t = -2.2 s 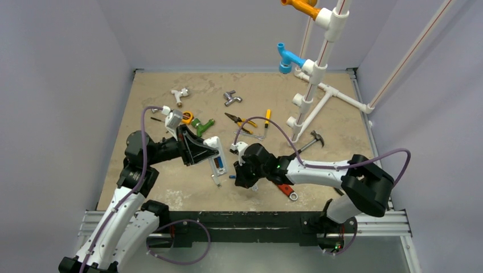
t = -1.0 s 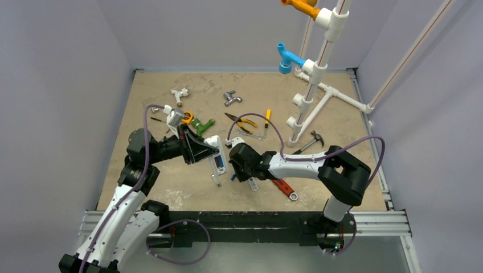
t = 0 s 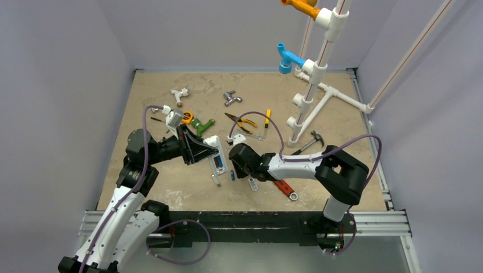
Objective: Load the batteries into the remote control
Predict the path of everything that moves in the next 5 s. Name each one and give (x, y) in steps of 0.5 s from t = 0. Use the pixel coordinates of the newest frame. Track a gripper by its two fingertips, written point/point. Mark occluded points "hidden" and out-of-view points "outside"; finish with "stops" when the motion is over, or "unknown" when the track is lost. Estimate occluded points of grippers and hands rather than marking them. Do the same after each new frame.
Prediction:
white remote control: (216, 155) (215, 155) (215, 155) (215, 156) (214, 158) (215, 154) (217, 145) (219, 141) (223, 137) (230, 138) (233, 140)
blue battery: (232, 175) (234, 175) hidden hidden hidden hidden (243, 157) (242, 150) (246, 140) (245, 133) (238, 142)
robot's left gripper: (217, 146)/(218, 148) (216, 146)/(217, 149) (216, 146)/(217, 149) (216, 147)/(217, 149) (216, 148)/(217, 150) (216, 147)/(217, 149) (219, 135)/(220, 137) (217, 132)/(218, 134) (220, 126)/(220, 126) (228, 129)/(228, 129) (231, 131)/(231, 130)
robot's right gripper: (236, 169)/(237, 169) (234, 171)/(243, 167) (231, 176)/(237, 173) (233, 176)/(236, 174) (235, 177)/(238, 175) (238, 178)/(240, 177) (249, 159)/(251, 158) (245, 153)/(246, 152) (250, 144)/(252, 142) (247, 137)/(249, 135) (239, 147)/(241, 146)

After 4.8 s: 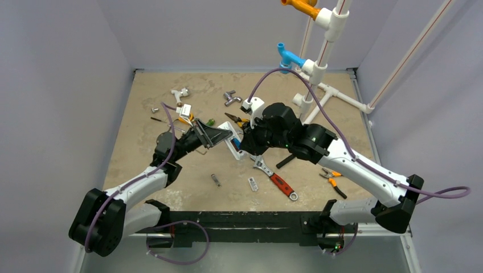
white remote control: (233, 140) (233, 140) (233, 140) (233, 140) (233, 140) (233, 141) (234, 142) (235, 145) (236, 152) (237, 157) (238, 159)
blue battery: (239, 142) (237, 142) (237, 143) (236, 143) (235, 143) hidden hidden (239, 148) (239, 156) (240, 162) (240, 165)
robot's left gripper: (231, 131)/(231, 131) (231, 131)/(232, 131) (231, 131)/(232, 131) (231, 131)/(232, 130) (231, 131)/(231, 131) (231, 131)/(231, 131) (232, 132)/(232, 132) (232, 135)/(233, 135) (234, 142)/(234, 141) (237, 149)/(238, 148) (238, 150)/(238, 150)
robot's right gripper: (240, 146)/(242, 144) (238, 148)/(240, 147) (239, 150)/(241, 149) (239, 150)/(241, 149) (236, 148)/(238, 147) (234, 148)/(238, 145) (233, 147)/(238, 143) (245, 136)/(252, 129) (255, 142)/(260, 132) (245, 170)/(244, 161) (242, 176)/(239, 166)

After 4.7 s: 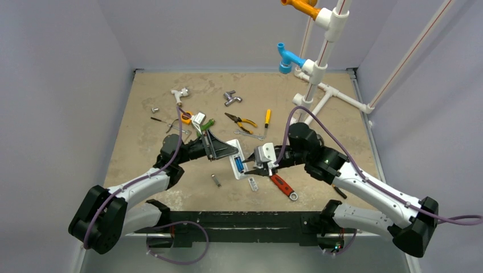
white remote control: (238, 159) (238, 160) (238, 160) (238, 160) (238, 160) (238, 160) (238, 160) (238, 160) (238, 161) (232, 156) (223, 147)
blue battery: (240, 164) (240, 165) (240, 165) (241, 165) (241, 165) (241, 165) (240, 165) (240, 165) (241, 167) (235, 161) (226, 151)
robot's left gripper: (237, 150)/(238, 149) (238, 151)/(238, 151) (238, 151)/(238, 150) (238, 151)/(238, 150) (238, 150)/(238, 150) (239, 150)/(239, 150) (239, 150)/(239, 150) (239, 151)/(239, 150) (239, 151)/(239, 151) (233, 148)/(233, 147) (221, 137)/(222, 136)
robot's right gripper: (244, 173)/(242, 163) (240, 176)/(238, 167) (239, 176)/(236, 168) (239, 173)/(237, 166) (240, 174)/(238, 167) (239, 172)/(238, 167) (238, 171)/(236, 167) (238, 169)/(237, 166) (237, 165)/(236, 161) (244, 158)/(245, 145) (251, 150)/(258, 143)

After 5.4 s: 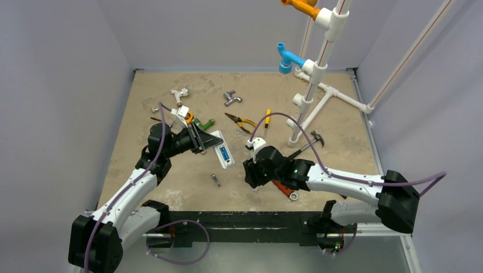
white remote control: (223, 149) (222, 150) (222, 150) (222, 150) (222, 150) (222, 149) (223, 148) (229, 147) (234, 148) stops
blue battery: (226, 153) (225, 154) (225, 154) (225, 154) (225, 154) (225, 153) (226, 152) (233, 151) (238, 151) (239, 152) hidden
white battery cover: (253, 184) hidden hidden hidden hidden hidden (255, 148) (250, 142) (243, 146) (239, 149) (238, 151)
robot's left gripper: (220, 140)/(222, 139) (220, 141)/(221, 140) (220, 141)/(221, 140) (220, 141)/(221, 140) (220, 141)/(221, 140) (220, 140)/(222, 140) (221, 139)/(222, 138) (230, 139)/(231, 138) stops
robot's right gripper: (246, 180)/(255, 174) (248, 186)/(259, 180) (249, 188)/(259, 183) (250, 189)/(257, 185) (253, 188)/(258, 186) (253, 181)/(258, 178) (254, 158)/(259, 155) (250, 148)/(254, 145) (245, 154)/(249, 151) (242, 155)/(246, 153) (240, 156)/(244, 153)

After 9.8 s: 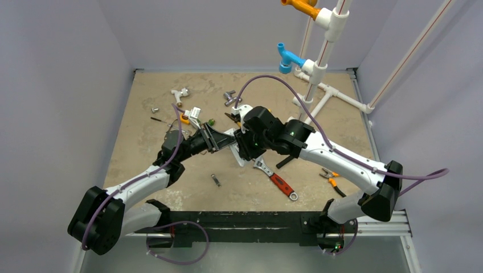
robot's right gripper: (241, 153)/(246, 150) (238, 151)/(244, 148) (238, 151)/(243, 148) (238, 151)/(243, 148) (237, 150)/(244, 147) (233, 149)/(245, 144) (242, 139)/(256, 134) (247, 147)/(258, 145) (244, 152)/(253, 150) (244, 153)/(252, 152) (246, 153)/(250, 153)

